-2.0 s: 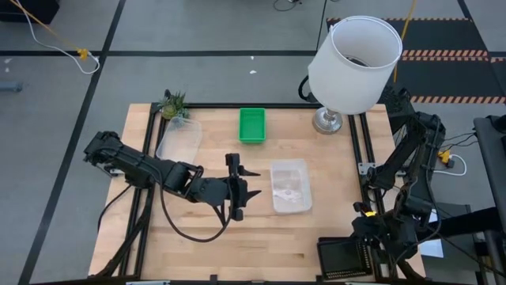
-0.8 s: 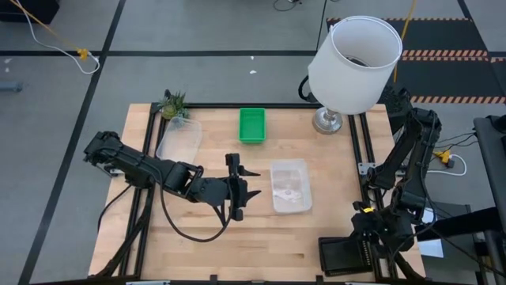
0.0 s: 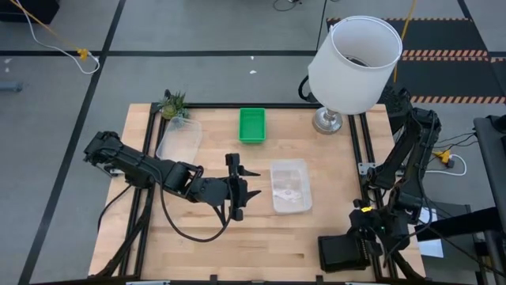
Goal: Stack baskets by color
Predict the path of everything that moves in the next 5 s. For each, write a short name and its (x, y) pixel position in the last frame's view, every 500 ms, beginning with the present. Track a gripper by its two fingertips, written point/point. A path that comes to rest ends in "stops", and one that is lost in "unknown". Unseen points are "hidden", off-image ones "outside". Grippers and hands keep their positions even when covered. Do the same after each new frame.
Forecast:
clear plastic lid: (179, 142) (179, 142) (179, 142) (179, 142) (179, 142) (179, 142) (179, 142) (176, 142) (206, 164) (237, 186) (253, 193)
robot's left gripper: (260, 175)/(261, 190) (260, 175)/(261, 190) (249, 174)/(249, 188) (204, 146)/(209, 158) (183, 153)/(190, 162) (183, 154)/(190, 163) (189, 161)/(192, 167) (190, 166)/(190, 167) (198, 179)/(198, 179) (213, 198)/(213, 199) (233, 194)/(233, 194)
robot's right gripper: (350, 238)/(349, 236) (352, 244)/(351, 238) (342, 233)/(341, 228) (331, 219)/(329, 213) (330, 213)/(328, 206) (327, 207)/(325, 201) (325, 204)/(323, 197) (323, 201)/(321, 194) (298, 203)/(298, 195) (273, 203)/(274, 196) (275, 192)/(277, 186)

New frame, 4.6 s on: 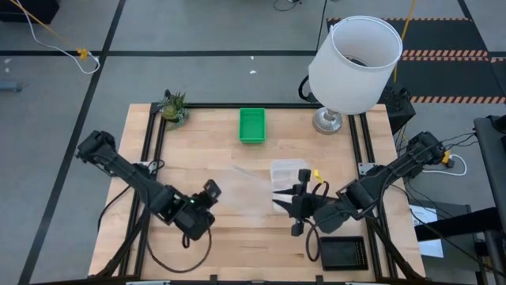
clear plastic lid: (244, 191) (255, 193) (267, 196) (272, 193) (278, 190) (281, 181) (281, 163) (281, 153) (281, 152) (278, 155) (273, 160)
robot's left gripper: (217, 200)/(216, 200) (236, 193)/(236, 193) (239, 194)/(239, 194) (246, 195)/(246, 195) (258, 188)/(256, 191) (248, 183)/(249, 197) (275, 197)/(275, 215) (288, 187)/(290, 202) (289, 181)/(289, 187) (284, 185)/(284, 187) (275, 189)/(274, 190)
robot's right gripper: (273, 199)/(274, 193) (278, 186)/(279, 180) (278, 187)/(281, 175) (279, 179)/(281, 173) (284, 168)/(285, 167) (297, 163)/(297, 163) (297, 154)/(297, 154) (304, 143)/(304, 143) (302, 142)/(302, 141) (302, 150)/(306, 146) (312, 172)/(323, 160)

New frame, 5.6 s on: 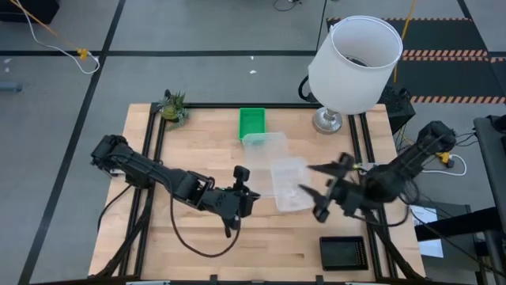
clear plastic lid: (266, 165) (265, 166) (264, 167) (265, 170) (268, 173) (272, 171) (279, 166) (280, 166) (280, 178) (279, 184) (278, 186)
robot's left gripper: (260, 194)/(260, 196) (252, 192)/(252, 194) (255, 195)/(255, 197) (257, 198)/(256, 199) (256, 201)/(256, 202) (261, 195)/(261, 197) (273, 186)/(272, 190) (263, 170)/(258, 187) (259, 172)/(252, 179) (262, 180)/(257, 184) (257, 184)/(256, 184)
robot's right gripper: (303, 183)/(312, 166) (275, 188)/(274, 175) (299, 199)/(297, 190) (292, 190)/(289, 183) (287, 186)/(282, 181) (291, 181)/(288, 179) (297, 177)/(296, 177) (298, 177)/(298, 177) (299, 186)/(299, 186) (296, 187)/(296, 187) (293, 190)/(288, 185)

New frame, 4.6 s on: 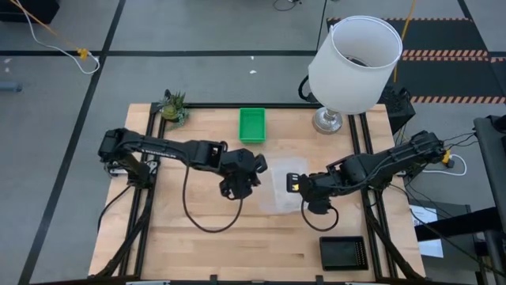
clear plastic lid: (278, 185) (278, 186) (282, 173) (289, 168) (292, 172) (293, 176) (294, 178) stops
robot's left gripper: (260, 183)/(258, 184) (257, 184)/(257, 184) (262, 180)/(262, 180) (269, 174)/(269, 174) (274, 177)/(274, 177) (275, 181)/(275, 181) (274, 183)/(274, 183) (274, 181)/(274, 181) (273, 181)/(273, 181) (271, 182)/(271, 182) (276, 180)/(272, 182)
robot's right gripper: (296, 187)/(295, 187) (295, 191)/(289, 183) (314, 176)/(314, 162) (323, 172)/(326, 161) (333, 155)/(336, 147) stops

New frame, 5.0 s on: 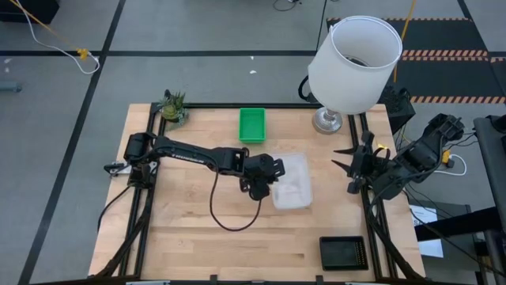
robot's left gripper: (276, 180)/(272, 182) (275, 173)/(271, 178) (251, 175)/(250, 175) (242, 169)/(242, 169) (239, 168)/(239, 169) (227, 154)/(227, 154) (218, 160)/(218, 160) (215, 158)/(215, 158) stops
robot's right gripper: (332, 159)/(334, 151) (321, 165)/(323, 159) (313, 180)/(313, 180) (311, 192)/(311, 192) (310, 195)/(310, 195) (313, 171)/(313, 171) stops

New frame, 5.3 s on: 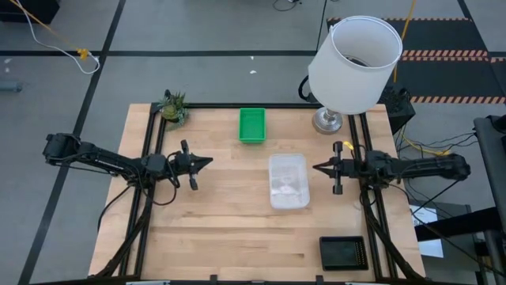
robot's left gripper: (213, 160)/(213, 160) (213, 160)/(213, 160) (213, 160)/(213, 160) (213, 161)/(213, 161) (212, 163)/(212, 163) (206, 164)/(206, 164) (197, 165)/(197, 165) stops

